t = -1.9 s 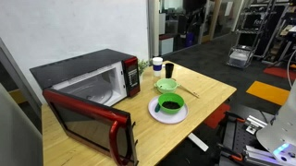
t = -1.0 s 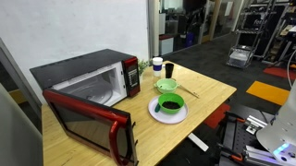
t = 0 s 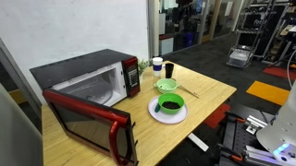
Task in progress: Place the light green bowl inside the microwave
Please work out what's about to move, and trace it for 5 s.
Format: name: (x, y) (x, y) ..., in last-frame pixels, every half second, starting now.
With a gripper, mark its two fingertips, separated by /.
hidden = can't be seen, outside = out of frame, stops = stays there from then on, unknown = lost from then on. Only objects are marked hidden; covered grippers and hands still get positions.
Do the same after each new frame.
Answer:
gripper: (185, 27)/(177, 31) (174, 38)/(167, 42) (170, 51)/(162, 55) (170, 52)/(162, 55) (170, 53)/(163, 57) (171, 59)/(165, 63) (170, 63)/(165, 68) (170, 67)/(166, 73) (171, 70)/(168, 75) (171, 72)/(168, 77) (170, 73)/(168, 78)

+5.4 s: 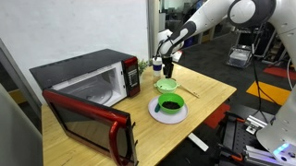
gripper: (170, 73)/(168, 78) (170, 73)/(168, 78) (170, 72)/(167, 77) (168, 69)/(166, 75) (167, 69)/(165, 75) (163, 72)/(162, 79) (165, 73)/(164, 80) (168, 72)/(168, 79) (167, 72)/(168, 78) (166, 73)/(167, 79) (166, 74)/(167, 79)

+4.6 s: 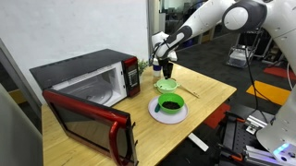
gripper: (166, 73)/(167, 79) (166, 74)/(167, 79) (164, 74)/(166, 80) (163, 75)/(166, 80) (163, 78)/(166, 83) (162, 79)/(165, 84) (162, 81)/(164, 83) (162, 82)/(163, 82) (163, 82)/(163, 83) (164, 84)/(164, 85) (166, 86)/(166, 87)

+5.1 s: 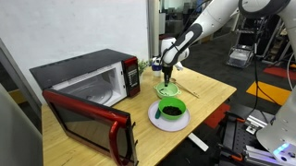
light green bowl: (167, 91) (165, 86) (166, 85) (167, 87) (165, 90) (162, 93) (162, 93) (162, 93) (158, 97) (153, 101) (146, 107)
gripper: (166, 86)/(166, 86) (165, 81)/(165, 81) (167, 80)/(167, 81) (170, 82)/(170, 82) (169, 85)/(169, 85) (166, 88)/(165, 89) (166, 88)/(165, 89) (166, 88)/(165, 89) (166, 88)/(165, 89) (160, 93)/(160, 93) (153, 102)/(152, 103)

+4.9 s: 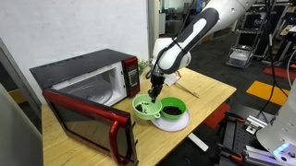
light green bowl: (147, 107) (139, 109) (131, 110) (122, 102) (115, 99) (111, 98) (108, 97) (105, 96) (105, 94) stops
gripper: (154, 101)/(153, 102) (148, 107)/(147, 108) (142, 107)/(141, 107) (135, 101)/(133, 102) (128, 100)/(127, 100) (126, 101)/(124, 101) (122, 101)/(121, 101) (121, 98)/(119, 98) (120, 96)/(119, 96) stops

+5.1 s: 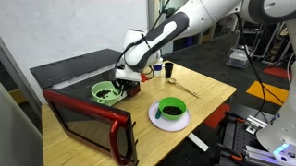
light green bowl: (106, 93) (106, 93) (105, 93) (102, 93) (99, 94) (99, 93) (99, 94) (100, 95) (100, 95) (98, 95) (98, 94)
gripper: (121, 95)/(120, 95) (121, 95)/(120, 95) (120, 95)/(119, 94) (117, 96)/(116, 96) (115, 96)/(113, 96) (114, 96)/(112, 96) (114, 97)/(112, 97) (115, 98)/(113, 98) (114, 98)/(113, 98) (113, 97)/(111, 97) (112, 96)/(110, 96)

